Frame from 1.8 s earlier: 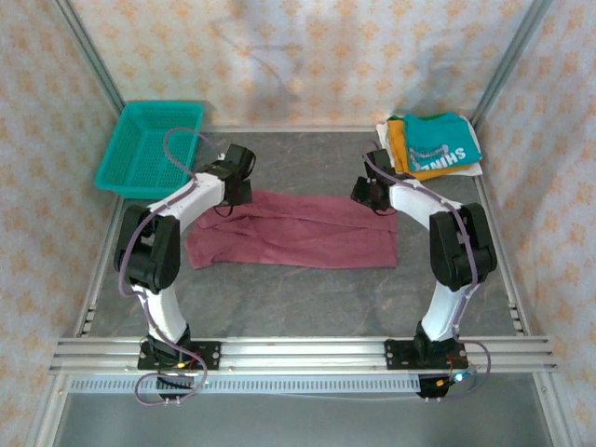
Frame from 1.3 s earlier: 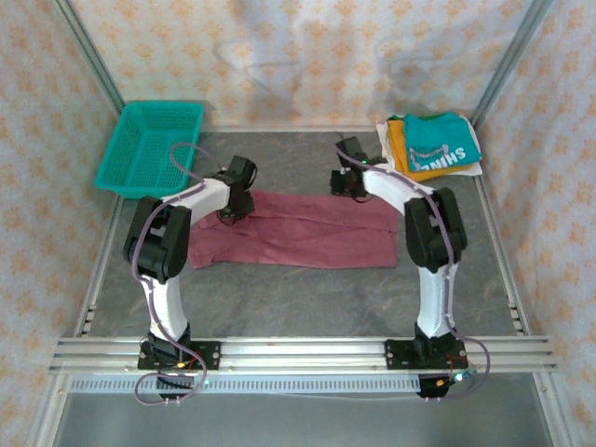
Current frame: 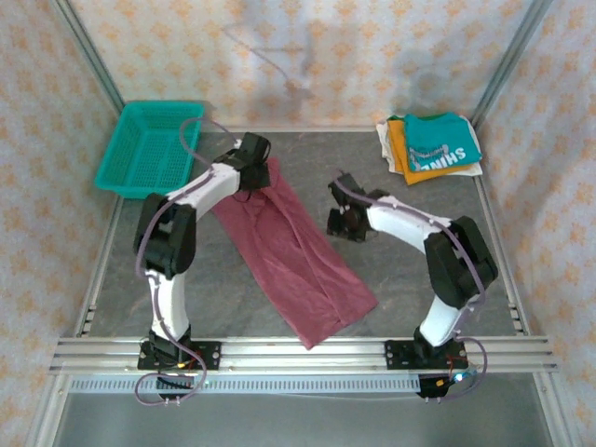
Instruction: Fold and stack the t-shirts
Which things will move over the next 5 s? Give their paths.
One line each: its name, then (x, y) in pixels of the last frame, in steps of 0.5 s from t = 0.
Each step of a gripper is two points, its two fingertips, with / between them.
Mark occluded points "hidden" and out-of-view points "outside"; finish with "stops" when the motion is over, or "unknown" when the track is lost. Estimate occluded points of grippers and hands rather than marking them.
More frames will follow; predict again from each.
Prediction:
maroon t-shirt: (291, 253) (291, 253) (291, 253) (291, 253) (291, 253) (291, 253) (292, 252) (303, 248) (316, 235) stops
robot's left gripper: (255, 179)/(255, 179) (227, 202)/(228, 202) (221, 206)/(226, 204) (225, 201)/(238, 200) (202, 202)/(214, 199) (215, 208)/(225, 205) (228, 197)/(237, 194) (247, 167)/(257, 164) (255, 176)/(265, 173) (307, 162)/(319, 163) (305, 175)/(307, 175)
robot's right gripper: (333, 232)/(341, 235) (299, 209)/(306, 210) (297, 211)/(305, 213) (294, 204)/(302, 206) (280, 187)/(290, 189) (277, 193)/(277, 193) (275, 192)/(284, 195) (309, 193)/(309, 194) (335, 182)/(339, 186) (345, 175)/(352, 180) (329, 189)/(331, 191)

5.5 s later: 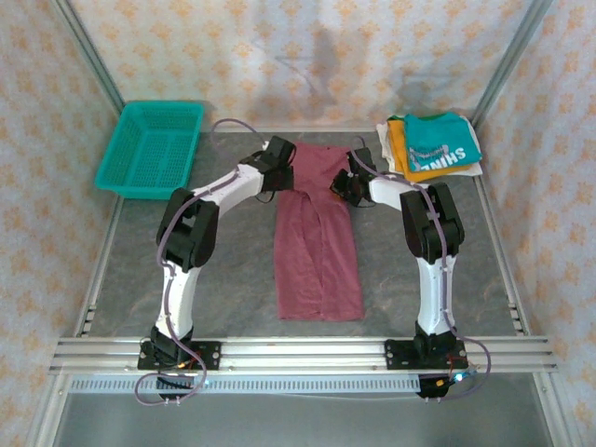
maroon t-shirt: (316, 235) (316, 235) (315, 233) (312, 222) (304, 210) stops
robot's left gripper: (280, 181)/(280, 181) (282, 157)/(284, 157) (291, 171)/(293, 170) (290, 156)/(291, 155) (278, 141)/(287, 136) (247, 192)/(259, 188) (254, 264)/(267, 262) (258, 274)/(270, 273) (263, 280)/(268, 280) stops
robot's right gripper: (334, 189)/(336, 190) (333, 188)/(336, 190) (334, 172)/(336, 173) (326, 164)/(328, 165) (324, 139)/(332, 145) (337, 221)/(349, 227) (342, 254)/(355, 260) (340, 255)/(353, 261) (340, 255)/(353, 261) (325, 268)/(337, 273) (331, 276)/(335, 277)

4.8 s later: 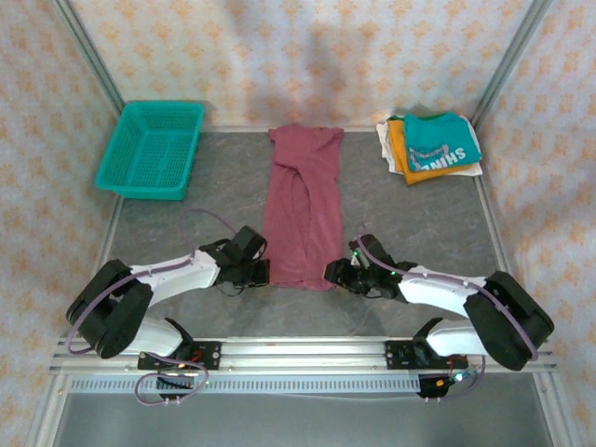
maroon t-shirt: (304, 210) (304, 210) (302, 219) (302, 193) (301, 190) (301, 186) (301, 184) (301, 184) (301, 183) (301, 190) (302, 197)
robot's left gripper: (266, 279)/(266, 279) (263, 279)/(263, 279) (266, 293)/(266, 293) (265, 241)/(265, 241) (264, 213)/(264, 213) (266, 192)/(266, 192) (256, 170)/(268, 169) (254, 170)/(266, 169) (261, 215)/(269, 213) (255, 241)/(263, 239) (247, 236)/(257, 233)
robot's right gripper: (326, 275)/(336, 280) (335, 274)/(335, 274) (345, 284)/(345, 284) (348, 238)/(348, 238) (345, 217)/(345, 217) (339, 196)/(339, 196) (327, 166)/(334, 169) (339, 178)/(341, 179) (330, 212)/(330, 212) (328, 236)/(329, 237) (342, 231)/(350, 236)

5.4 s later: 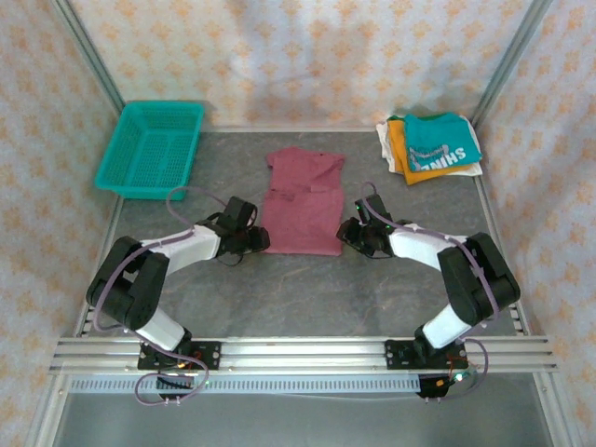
maroon t-shirt: (303, 202) (303, 202) (303, 202) (302, 201) (301, 211) (301, 219) (303, 199) (304, 186) (304, 185) stops
robot's left gripper: (255, 244)/(266, 242) (264, 245)/(265, 245) (264, 245)/(264, 245) (263, 243)/(263, 243) (262, 263)/(262, 263) (260, 243)/(260, 243) (261, 184)/(261, 184) (259, 152)/(271, 150) (255, 183)/(268, 181) (271, 188)/(277, 187) (272, 189)/(277, 188)
robot's right gripper: (341, 235)/(350, 240) (342, 238)/(352, 245) (329, 241)/(340, 248) (334, 244)/(334, 244) (337, 262)/(337, 262) (345, 230)/(345, 230) (343, 180)/(343, 180) (336, 146)/(346, 152) (338, 181)/(344, 185) (330, 176)/(345, 184) (317, 180)/(325, 184)

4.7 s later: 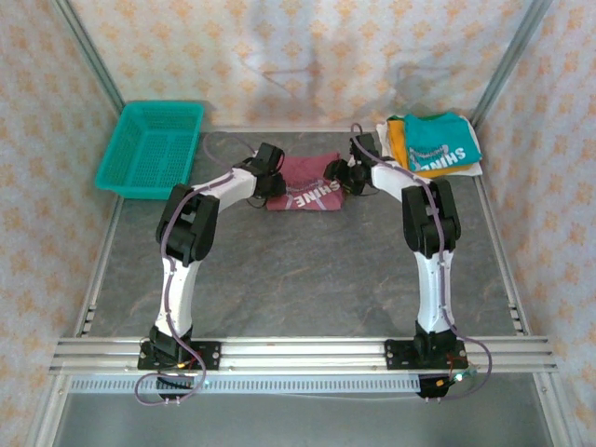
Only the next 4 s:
maroon t-shirt: (304, 183) (307, 181) (326, 173) (370, 155) (413, 136) (439, 134) (441, 139) stops
robot's left gripper: (272, 189)/(277, 188) (271, 189)/(277, 188) (248, 180)/(262, 176) (259, 173)/(275, 171) (259, 179)/(275, 177) (242, 174)/(264, 171) (177, 199)/(211, 187) (158, 229)/(191, 218) (177, 211)/(209, 207)
robot's right gripper: (326, 177)/(341, 186) (318, 181)/(320, 182) (352, 162)/(354, 163) (405, 111)/(407, 111) (443, 111)/(445, 111) (461, 120)/(491, 125) (427, 132)/(464, 142) (417, 216)/(448, 229) (408, 211)/(438, 220)

